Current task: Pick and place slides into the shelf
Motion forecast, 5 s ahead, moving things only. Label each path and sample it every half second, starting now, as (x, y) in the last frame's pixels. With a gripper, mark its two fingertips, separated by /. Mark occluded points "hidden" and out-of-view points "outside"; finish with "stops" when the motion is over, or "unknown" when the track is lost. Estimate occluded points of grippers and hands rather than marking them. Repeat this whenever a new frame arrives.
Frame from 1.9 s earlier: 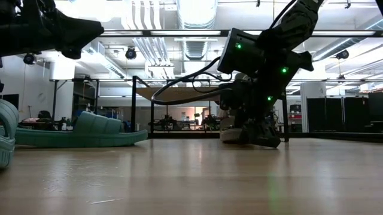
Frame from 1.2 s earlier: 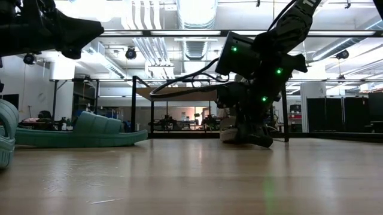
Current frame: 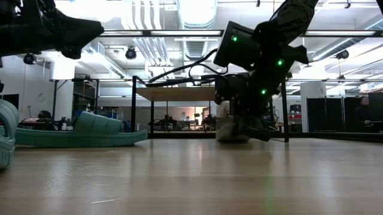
beige slide sandal: (233, 128) (236, 126) (239, 122) (242, 115) (246, 104) (245, 78) (238, 33) (227, 1) (221, 0) (219, 1) (217, 5)
robot's right gripper: (232, 134)/(232, 132) (234, 124)/(234, 121) (239, 116)/(238, 113) (243, 106)/(243, 104) (254, 85)/(252, 82) (263, 56)/(261, 54) outside outside outside outside outside

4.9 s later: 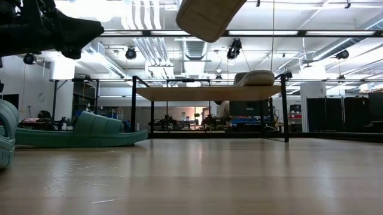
beige slide sandal: (217, 3) (217, 15) (217, 24) (218, 32) (218, 38) (219, 47) (219, 50) (219, 53) (218, 58) (215, 63) (214, 66)
robot's right gripper: outside outside (218, 11)/(218, 8) (220, 20)/(220, 17) (219, 27)/(219, 24) (218, 40)/(218, 37) (217, 42)/(217, 39) (217, 43)/(217, 41) (211, 50)/(212, 48) (211, 58)/(211, 55) (212, 61)/(211, 59)

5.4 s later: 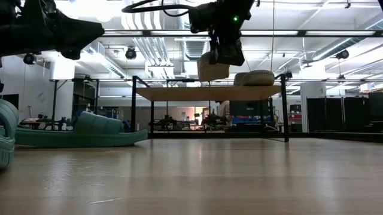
beige slide sandal: (214, 67) (214, 69) (219, 73) (219, 74) (219, 75) (218, 75) (218, 76) (221, 77) (223, 78) stops
robot's right gripper: (212, 62)/(211, 60) (212, 62)/(211, 60) (218, 69)/(218, 67) (219, 68)/(219, 66) (217, 65)/(217, 63) (212, 64)/(212, 63) (218, 74)/(218, 73) (221, 78)/(221, 76) (224, 81)/(224, 76) (226, 77)/(226, 72) (222, 45)/(222, 42)

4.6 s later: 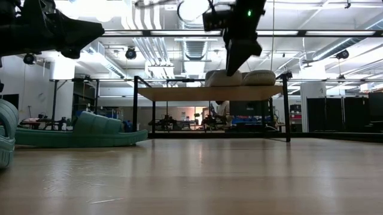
robot's right gripper: (228, 75)/(227, 71) (221, 42)/(221, 39) (226, 52)/(225, 49) (218, 59)/(217, 55) (220, 71)/(218, 67) (221, 74)/(221, 71) (222, 71)/(222, 71) (223, 70)/(223, 70) (223, 69)/(224, 69) (227, 77)/(227, 76) (227, 77)/(227, 76)

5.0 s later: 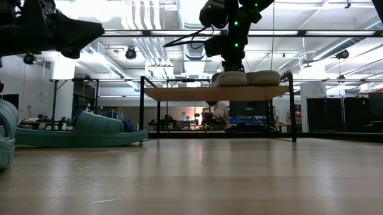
robot's left gripper: (101, 34)/(99, 31) (101, 34)/(99, 31) (101, 34)/(99, 31) (101, 34)/(99, 31) (101, 34)/(99, 31) (101, 34)/(99, 31) (101, 27)/(98, 22) (97, 20)/(91, 11) (101, 38)/(98, 27) (104, 42)/(102, 32) (94, 65)/(95, 57)
robot's right gripper: (227, 77)/(227, 76) (229, 74)/(229, 69) (231, 61)/(231, 57) (226, 27)/(229, 28) outside outside outside stops

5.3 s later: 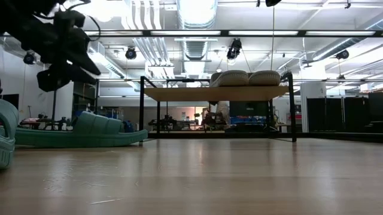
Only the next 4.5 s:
green slide sandal: (78, 133) (78, 133) (78, 133) (78, 133) (78, 133) (78, 133) (79, 132) (80, 132) (78, 121) (81, 91)
robot's left gripper: (95, 78)/(98, 71) (89, 76)/(88, 66) (100, 95)/(105, 81) (86, 106)/(92, 95) (85, 105)/(91, 93) (79, 112)/(86, 101) (94, 122)/(102, 113) (101, 129)/(107, 122) (96, 116)/(96, 115) (91, 68)/(91, 68)

